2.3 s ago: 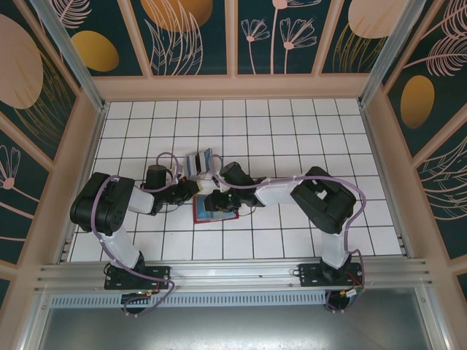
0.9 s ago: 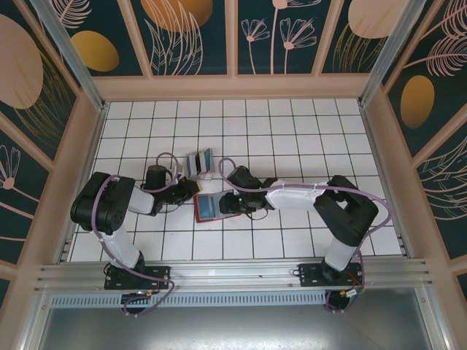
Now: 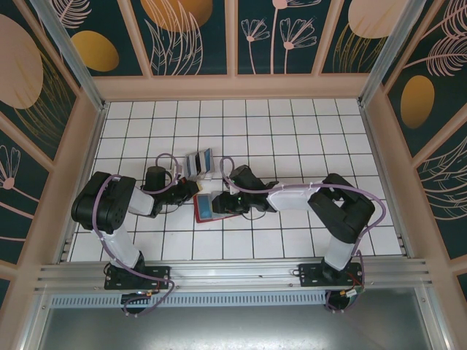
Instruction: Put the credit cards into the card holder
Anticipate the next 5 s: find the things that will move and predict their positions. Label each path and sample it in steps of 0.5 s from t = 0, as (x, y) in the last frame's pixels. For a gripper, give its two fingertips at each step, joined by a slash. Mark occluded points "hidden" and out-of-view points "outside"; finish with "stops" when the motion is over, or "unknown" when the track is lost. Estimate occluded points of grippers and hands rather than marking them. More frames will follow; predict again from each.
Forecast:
blue credit card: (207, 160) (207, 160) (207, 160) (207, 160) (209, 161) (215, 164) (231, 175) (243, 182) stops
robot's right gripper: (213, 209)/(221, 210) (204, 205)/(210, 206) (203, 187)/(212, 187) (207, 147)/(220, 148) (208, 160)/(210, 160) (222, 165)/(223, 165) (231, 190)/(231, 190) (240, 179)/(251, 181) (203, 160)/(214, 160) (195, 162)/(208, 162) (192, 160)/(205, 160)

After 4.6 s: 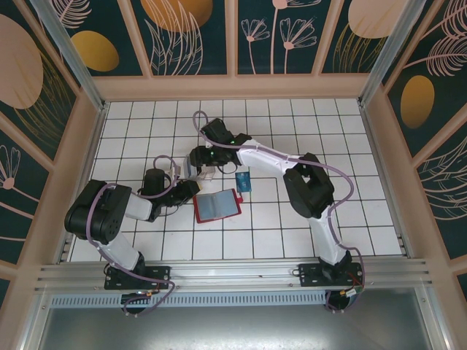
robot's right gripper: (194, 161)/(207, 160) (191, 160)/(205, 160) (189, 165)/(200, 165) (193, 164)/(199, 165) (196, 165)/(197, 165) (201, 164)/(201, 164) (202, 163)/(202, 163) stops

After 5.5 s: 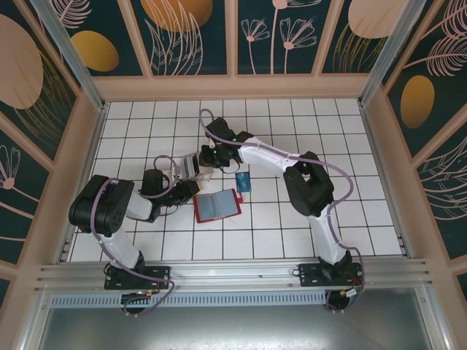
robot's right gripper: (202, 163)/(205, 163) (202, 164)/(204, 164) (201, 163)/(204, 164) (200, 162)/(207, 163) (195, 161)/(204, 162) (192, 164)/(203, 164) (187, 166)/(196, 167) (191, 167)/(196, 167) (191, 164)/(195, 164) (194, 165)/(197, 166) (193, 164)/(201, 165)

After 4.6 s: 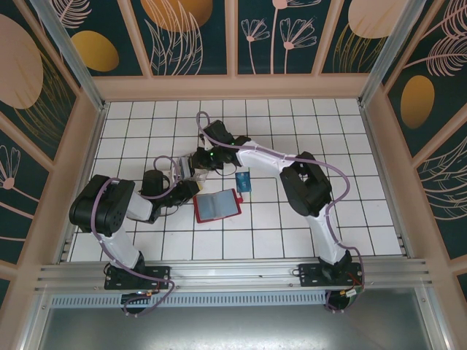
robot's right gripper: (193, 165)/(197, 166) (193, 162)/(202, 163) (187, 159)/(199, 159) (186, 162)/(198, 161) (185, 165)/(195, 166) (187, 159)/(194, 160) (192, 161)/(195, 162) (197, 163)/(199, 163) (190, 159)/(201, 159) (190, 162)/(202, 161) (198, 163)/(206, 161)

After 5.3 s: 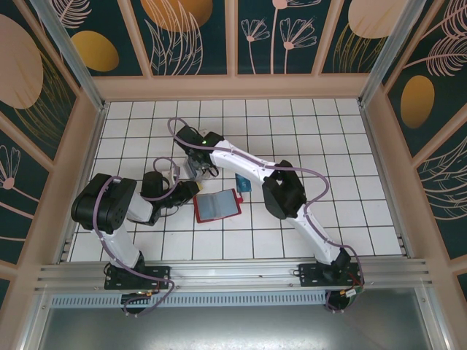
clear card stand with cards: (198, 165) (202, 165) (206, 164) stops
black credit card: hidden hidden hidden hidden (209, 161) (213, 160) (221, 158) hidden hidden (223, 169) (211, 166)
robot's left gripper: (199, 191)/(202, 189) (199, 191)/(202, 189) (199, 191)/(202, 189) (199, 191)/(202, 189) (199, 191)/(202, 189) (199, 191)/(202, 188) (198, 191)/(202, 188) (198, 191)/(201, 188) (183, 196)/(197, 184) (188, 180)/(196, 173) (198, 170)/(199, 167)
robot's right gripper: (203, 161)/(211, 159) (207, 159)/(212, 157) (211, 157)/(213, 156) (212, 156)/(212, 156) (214, 152)/(214, 152) (213, 155)/(213, 155) (229, 172)/(229, 172) (224, 197)/(224, 196) (228, 188)/(228, 188) (234, 163)/(234, 163) (219, 163)/(219, 163)

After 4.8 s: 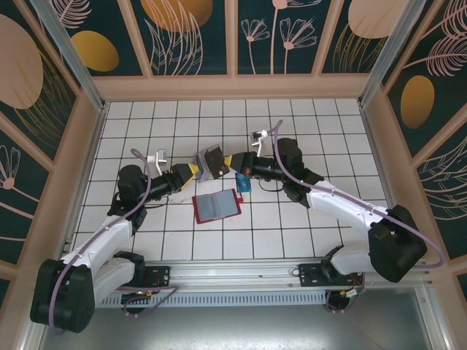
red card holder: (217, 206) (217, 206) (217, 206) (217, 206) (217, 206) (217, 205) (218, 203) (217, 200) (218, 199) stops
black credit card: (217, 163) (206, 168) (205, 168) (210, 174) (221, 195) (225, 203) (224, 202) (222, 200) (219, 199) (215, 197) (211, 197)
robot's left gripper: (194, 174)/(197, 169) (200, 169)/(201, 167) (201, 167)/(201, 166) (204, 172)/(206, 168) (189, 200)/(204, 191) (195, 208)/(198, 207) (196, 206)/(198, 205) (196, 205)/(197, 205) stops
robot's right gripper: (226, 160)/(226, 161) (215, 167)/(215, 167) (212, 169)/(213, 170) (215, 175)/(215, 175) (229, 204)/(229, 204) (228, 204)/(229, 204) (228, 204)/(228, 204) (226, 201)/(226, 201) (223, 201)/(223, 201) (223, 197)/(223, 197) (214, 197)/(215, 197)

